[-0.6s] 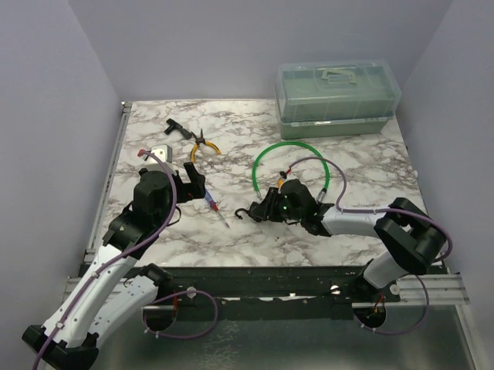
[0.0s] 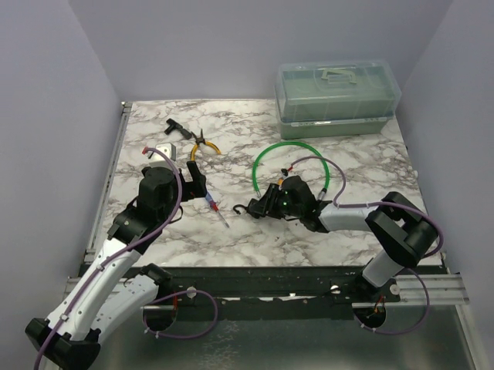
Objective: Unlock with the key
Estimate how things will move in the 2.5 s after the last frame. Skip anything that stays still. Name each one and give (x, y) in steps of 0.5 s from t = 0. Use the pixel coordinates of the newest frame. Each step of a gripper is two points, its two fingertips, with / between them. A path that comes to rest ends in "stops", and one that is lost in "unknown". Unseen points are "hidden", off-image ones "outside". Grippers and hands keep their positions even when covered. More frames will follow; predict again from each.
robot's right gripper: (252, 208)/(257, 210) (251, 209)/(263, 214) (259, 205)/(276, 210) (268, 195)/(290, 197) (307, 175)/(331, 182) (341, 174)/(362, 186)

